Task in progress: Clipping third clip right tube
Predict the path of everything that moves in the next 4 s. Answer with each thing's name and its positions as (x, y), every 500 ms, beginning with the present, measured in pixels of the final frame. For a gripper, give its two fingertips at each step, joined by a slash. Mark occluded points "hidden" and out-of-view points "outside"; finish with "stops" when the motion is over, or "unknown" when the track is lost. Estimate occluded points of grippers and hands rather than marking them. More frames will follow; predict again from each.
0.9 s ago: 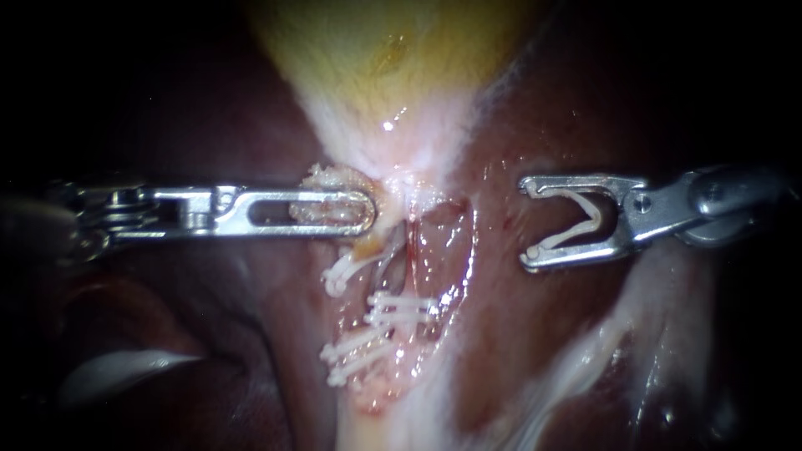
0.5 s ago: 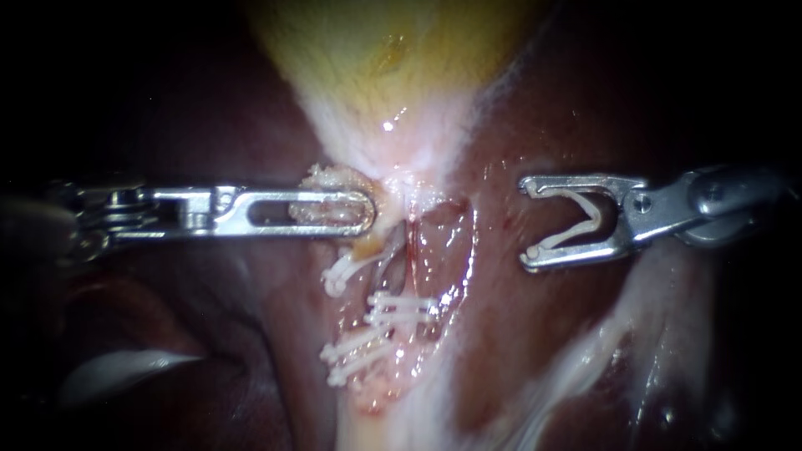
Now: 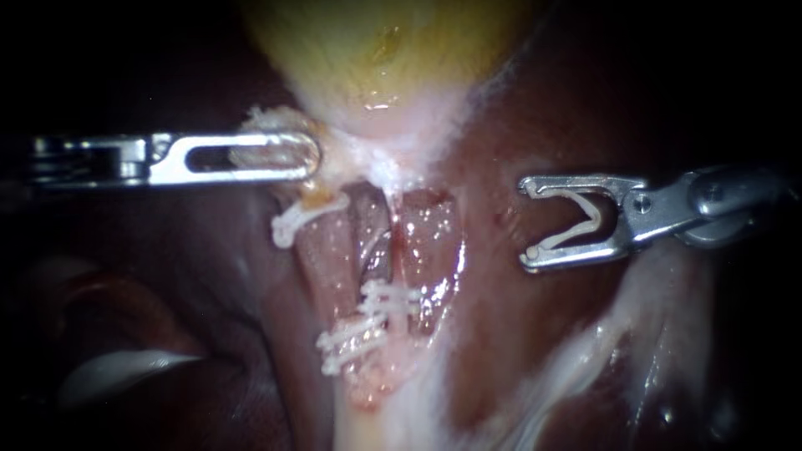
white surgical clip: (569, 220) (539, 229) (510, 238) (473, 240) (435, 240) (397, 241) (397, 237) stops
right gripper: (520, 183)/(523, 262) (492, 194)/(491, 268) (463, 205)/(459, 274) (431, 209)/(424, 273) (397, 212)/(388, 270) (363, 214)/(352, 267) (357, 212)/(351, 268) (351, 208)/(349, 267) (348, 205)/(347, 263)

